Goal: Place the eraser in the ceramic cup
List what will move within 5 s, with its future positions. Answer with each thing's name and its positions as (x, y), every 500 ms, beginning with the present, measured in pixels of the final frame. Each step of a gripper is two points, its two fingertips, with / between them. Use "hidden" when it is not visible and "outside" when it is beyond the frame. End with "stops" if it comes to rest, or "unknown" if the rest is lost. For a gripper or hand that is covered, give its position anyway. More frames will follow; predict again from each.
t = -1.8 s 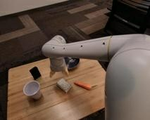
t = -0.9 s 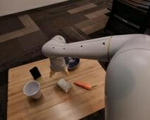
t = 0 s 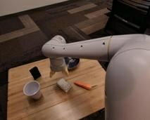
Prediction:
robot's right gripper: (52, 79)/(66, 77) (52, 79)/(66, 77) (52, 79)/(66, 77) (52, 79)/(66, 77) (52, 79)/(66, 77) (52, 79)/(66, 77) (51, 78)/(66, 76) (38, 76)/(52, 70) (30, 77)/(43, 68) (31, 76)/(42, 67) (29, 78)/(40, 68)

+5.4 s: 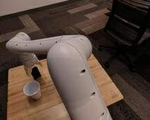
black eraser: (35, 73) (36, 73) (35, 71) (32, 72) (32, 72) (31, 73) (28, 76) (27, 80) (29, 82) (32, 84) (33, 85)
robot's right gripper: (29, 79)/(40, 69) (33, 76)/(36, 73) (34, 73)/(35, 72) (27, 80)/(28, 79) (32, 74)/(33, 73) (32, 75)/(33, 74) (26, 81)/(28, 80) (22, 86)/(23, 85) (26, 88)/(28, 87) (30, 88)/(32, 87) (32, 88)/(33, 87)

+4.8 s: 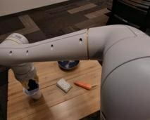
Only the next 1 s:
robot's right gripper: (31, 88)/(32, 87) (30, 90)/(35, 86) (22, 95)/(41, 81)

